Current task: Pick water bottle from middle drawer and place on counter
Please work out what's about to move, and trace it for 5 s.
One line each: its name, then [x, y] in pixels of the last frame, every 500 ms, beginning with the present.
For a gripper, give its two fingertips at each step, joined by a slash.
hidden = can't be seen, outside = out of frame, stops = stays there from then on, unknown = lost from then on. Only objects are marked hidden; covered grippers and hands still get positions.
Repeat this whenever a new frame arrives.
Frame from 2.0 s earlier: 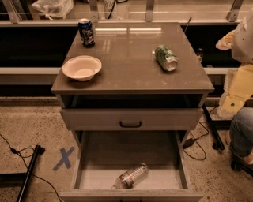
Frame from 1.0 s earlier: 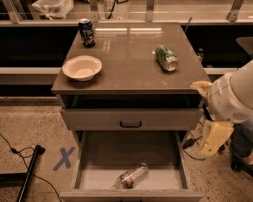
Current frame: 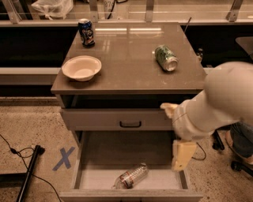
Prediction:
yellow-fingered robot gripper: [161, 106]/[177, 169] [147, 120]/[165, 182] [144, 125]/[162, 185] [136, 131]/[155, 187] [124, 138]/[144, 188] [123, 141]/[143, 186] [126, 146]/[145, 188] [124, 148]/[146, 190] [124, 149]/[146, 190] [125, 150]/[147, 186] [125, 153]/[144, 185]

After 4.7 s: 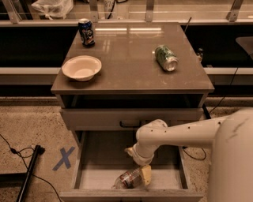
clear plastic water bottle: [132, 177] [132, 177] [132, 177] [132, 177] [131, 177] [129, 177] [124, 175] [116, 173] [111, 174] [129, 169] [151, 157]
yellow-fingered robot gripper: [125, 150]/[147, 184] [124, 155]/[143, 185] [123, 159]/[140, 186] [122, 164]/[137, 187] [123, 169]/[134, 186] [124, 173]/[132, 184] [119, 169]/[126, 182] [112, 166]/[119, 181] [107, 166]/[114, 183] [125, 159]/[132, 178] [148, 147]/[154, 167]

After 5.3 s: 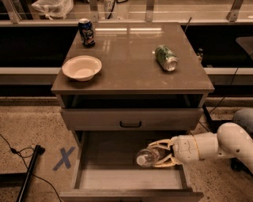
clear plastic water bottle: [151, 156] [150, 148] [157, 137] [167, 115] [174, 90] [177, 81] [175, 76] [173, 66] [173, 55] [180, 55] [188, 54]
yellow-fingered robot gripper: [148, 146]/[154, 166] [149, 137]/[154, 158] [158, 125]/[162, 146] [168, 103]/[171, 125] [178, 78]/[179, 98] [182, 70]/[180, 90] [180, 66]/[181, 86] [179, 57]/[177, 74] [178, 50]/[176, 62] [185, 50]/[183, 62] [193, 50]/[190, 61]

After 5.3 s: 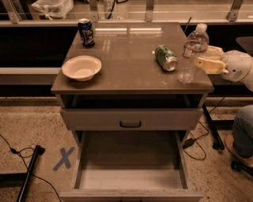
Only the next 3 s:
clear plastic water bottle: [193, 54] [196, 57] [195, 58] [194, 59] stops
yellow-fingered robot gripper: [197, 50]/[194, 61] [200, 53]/[196, 64] [198, 54]/[195, 65] [198, 51]/[193, 68] [203, 44]/[198, 79] [208, 39]/[206, 79] [221, 30]/[218, 76]

